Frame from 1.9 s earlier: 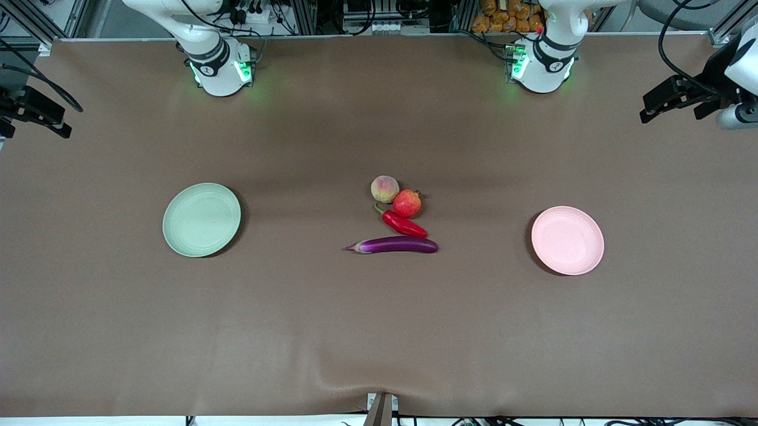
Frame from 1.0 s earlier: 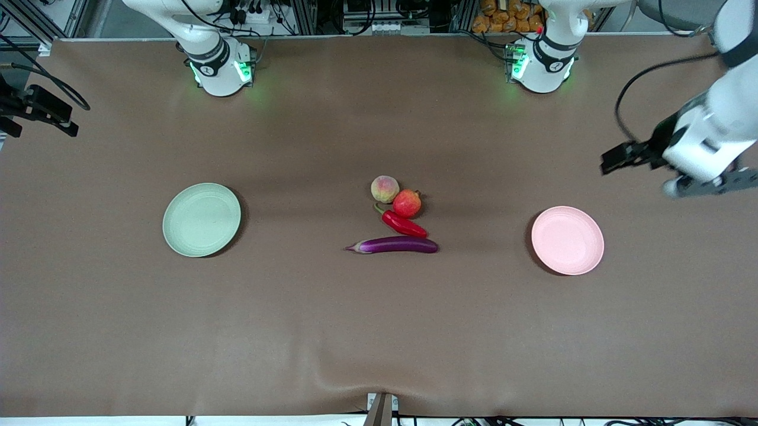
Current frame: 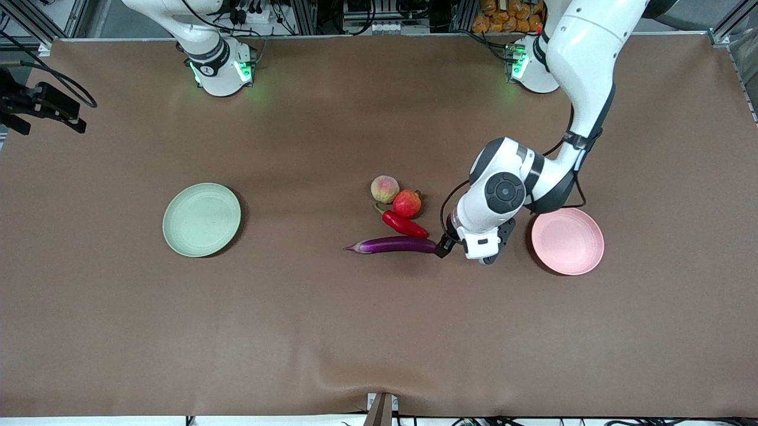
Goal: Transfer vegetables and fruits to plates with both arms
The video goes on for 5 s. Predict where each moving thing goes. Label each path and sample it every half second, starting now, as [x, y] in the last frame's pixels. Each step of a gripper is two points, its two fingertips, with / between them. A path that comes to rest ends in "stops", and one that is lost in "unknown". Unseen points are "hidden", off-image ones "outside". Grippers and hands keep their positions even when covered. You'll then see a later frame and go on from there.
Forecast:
purple eggplant: [394, 245] [394, 245] [394, 245] [394, 247] [422, 243] [467, 234] [527, 225] [587, 219] [584, 222] stops
robot's left gripper: [439, 247]/[456, 221] [424, 256]/[434, 228] [420, 259]/[428, 233] [422, 258]/[427, 240] [425, 261]/[429, 251] [478, 258]/[484, 247] [561, 251]/[570, 243] [613, 252]/[624, 248] [604, 256]/[615, 253] stops
robot's right gripper: [32, 131]/[84, 129] [33, 129]/[84, 128] [33, 130]/[85, 128] [37, 126]/[87, 124] [37, 125]/[87, 123] [40, 127]/[89, 125] [73, 154]/[117, 152] [144, 145]/[183, 154] [234, 149]/[268, 166] [306, 142]/[341, 158] [349, 159]/[381, 168]

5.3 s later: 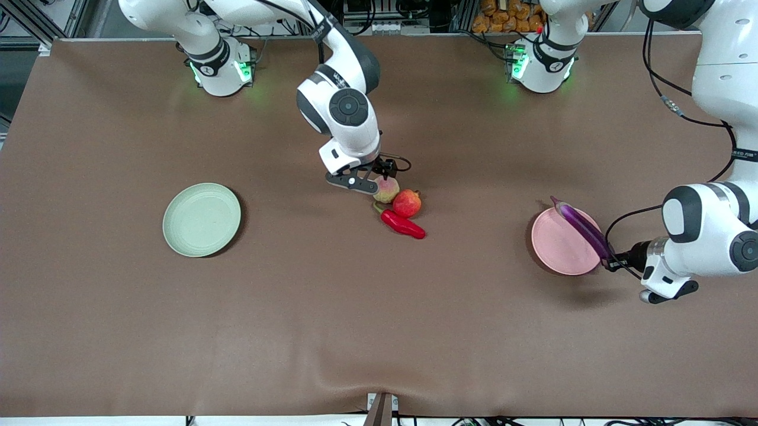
pale peach: [385, 188] [385, 188] [385, 188] [385, 188] [385, 188] [385, 188] [373, 188] [315, 196] [226, 210] [207, 206] [192, 201]
robot's left gripper: [603, 262]/[614, 259] [602, 262]/[613, 259] [599, 262]/[611, 259] [596, 265]/[623, 256] [596, 266]/[623, 257] [574, 267]/[600, 253] [526, 264]/[548, 242] [472, 258]/[489, 230] [425, 246]/[438, 218] [414, 237]/[427, 210] [410, 240]/[420, 216]
robot's right gripper: [353, 169]/[384, 177] [364, 173]/[395, 178] [367, 177]/[396, 182] [367, 179]/[397, 184] [368, 182]/[397, 186] [370, 184]/[396, 188] [365, 186]/[389, 190] [314, 192]/[340, 198] [211, 206]/[238, 208] [169, 195]/[193, 196] [168, 196]/[192, 197]

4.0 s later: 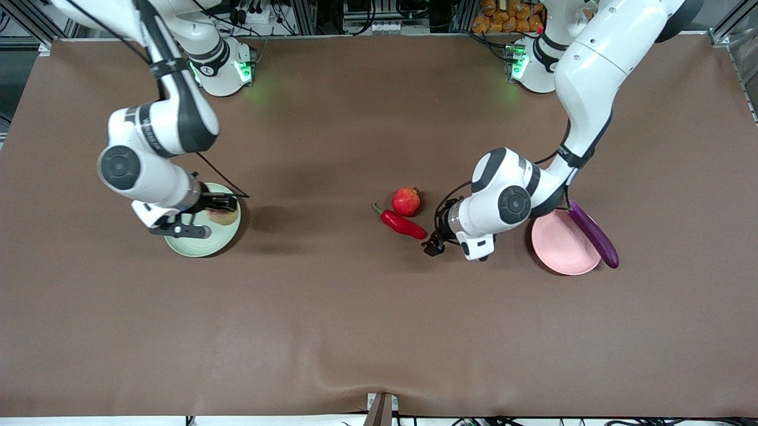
pale peach: [221, 211] [206, 206] [191, 201] stops
red chili pepper: [403, 224] [403, 224] [403, 224] [400, 231] [442, 237] [487, 240] [519, 241] [550, 242] [562, 244] stops
red pomegranate: [406, 202] [406, 202] [406, 202] [406, 202] [406, 202] [406, 202] [406, 202] [406, 202] [406, 202] [402, 204] [369, 213]
robot's left gripper: [425, 245]/[437, 217] [414, 237]/[426, 211] [409, 240]/[419, 217] [409, 239]/[413, 230] [445, 261]/[451, 251] [533, 259]/[541, 251] [573, 261]/[583, 255] [573, 260]/[584, 254] [565, 266]/[591, 248] [581, 260]/[612, 240] [616, 215]/[658, 201]
robot's right gripper: [208, 206]/[234, 208] [168, 195]/[192, 196] [169, 195]/[192, 197] [167, 195]/[196, 197] [163, 201]/[193, 203] [234, 195]/[262, 208] [331, 188]/[355, 211] [380, 183]/[402, 207] [391, 188]/[412, 208] [396, 197]/[413, 213] [356, 204]/[376, 219]

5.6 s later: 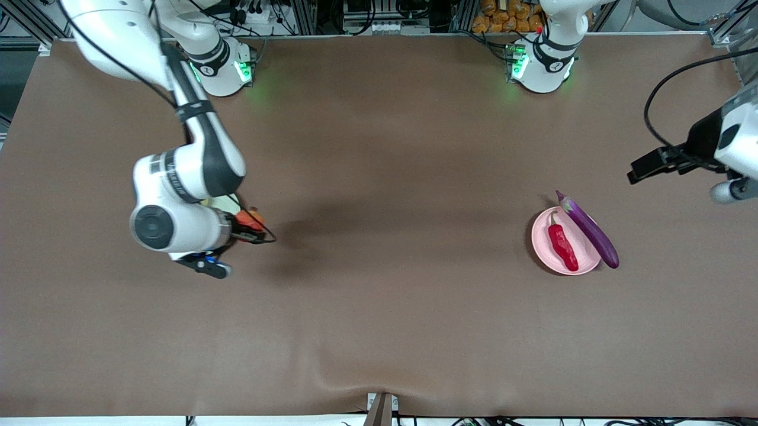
red pomegranate: [249, 224] [203, 226] [208, 228] stops
robot's left gripper: [632, 180]/[676, 170] [659, 151]/[705, 143] [649, 145]/[696, 139] [646, 140]/[693, 135] [647, 138]/[693, 133] [644, 132]/[692, 128] [638, 131]/[685, 127] stops
robot's right gripper: [233, 224]/[259, 233] [189, 227]/[213, 233] [195, 228]/[218, 234] [186, 227]/[214, 234] [146, 232]/[180, 239] [105, 208]/[145, 215] [47, 166]/[94, 169] [61, 144]/[109, 144] stops

